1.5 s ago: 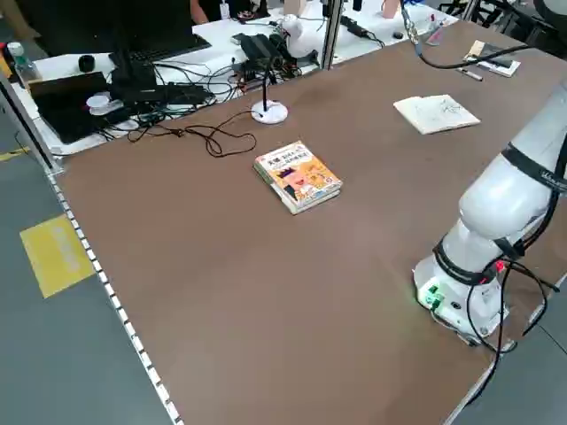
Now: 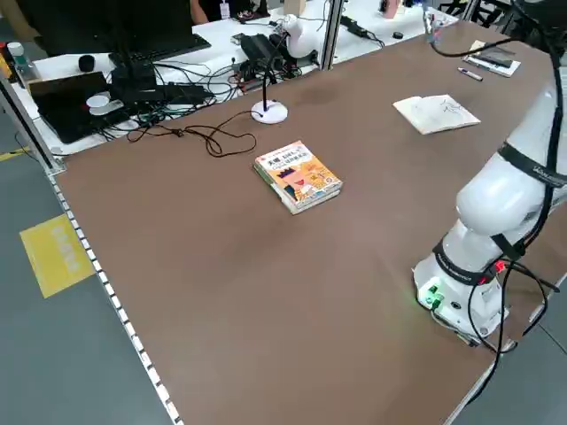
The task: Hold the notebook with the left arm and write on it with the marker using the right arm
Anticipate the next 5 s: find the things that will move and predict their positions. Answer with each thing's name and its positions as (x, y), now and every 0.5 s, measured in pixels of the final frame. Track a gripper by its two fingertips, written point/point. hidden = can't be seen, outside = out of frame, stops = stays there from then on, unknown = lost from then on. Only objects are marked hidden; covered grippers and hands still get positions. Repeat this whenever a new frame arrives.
left gripper: outside outside (442, 43)/(461, 36) (442, 61)/(460, 54) (441, 81)/(459, 75) (438, 93)/(456, 87) (435, 105)/(452, 99) (431, 113)/(448, 107) (426, 115)/(443, 110) (420, 117)/(438, 113) (416, 119)/(433, 115)

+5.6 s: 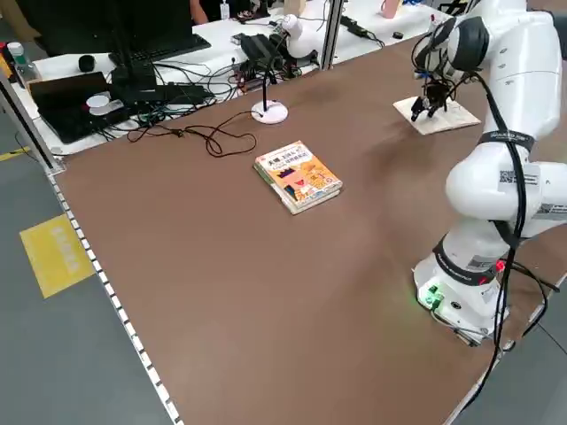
right gripper: (487, 51)/(499, 42) (483, 55)/(494, 45) (478, 59)/(490, 49) (475, 62)/(487, 53) (473, 66)/(484, 56) (472, 69)/(483, 59) (470, 71)/(482, 62) (469, 74)/(481, 64) (469, 76)/(480, 66) stops

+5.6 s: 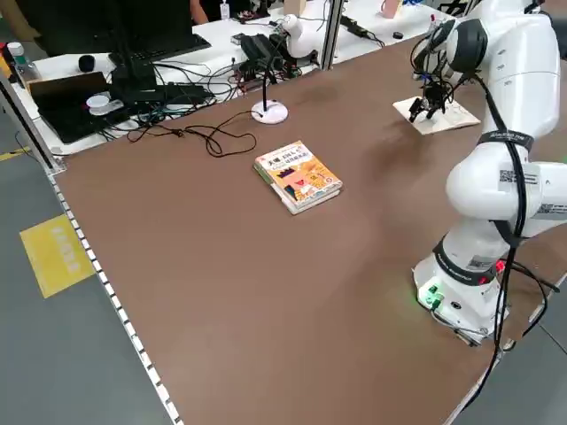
right gripper: (468, 80)/(479, 71) (469, 79)/(478, 72) (470, 78)/(476, 73) (471, 78)/(476, 73) (471, 77)/(475, 73) (471, 77)/(475, 73) (471, 76)/(475, 73) (473, 71)/(476, 68) (475, 66)/(478, 62) (476, 61)/(480, 58) (478, 59)/(481, 55)

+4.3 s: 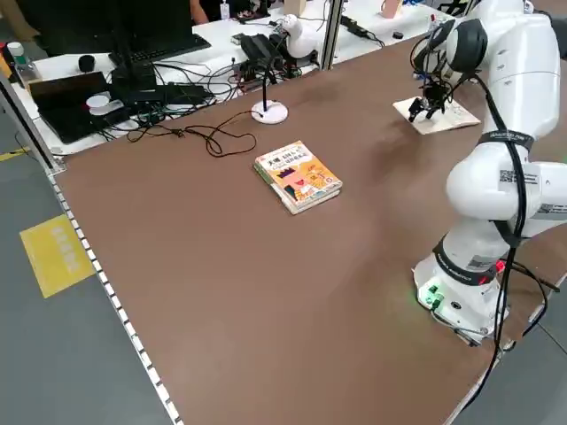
marker pen: hidden hidden hidden hidden hidden hidden hidden hidden (469, 89) (469, 94) (474, 99)
right gripper: (476, 62)/(479, 58) (477, 60)/(481, 56) (479, 58)/(482, 54) (479, 59)/(482, 56) (477, 64)/(481, 61) (476, 68)/(480, 65) (475, 74)/(477, 71) (474, 81)/(473, 78) (472, 89)/(469, 85) (472, 94)/(469, 90) (478, 99)/(474, 96)

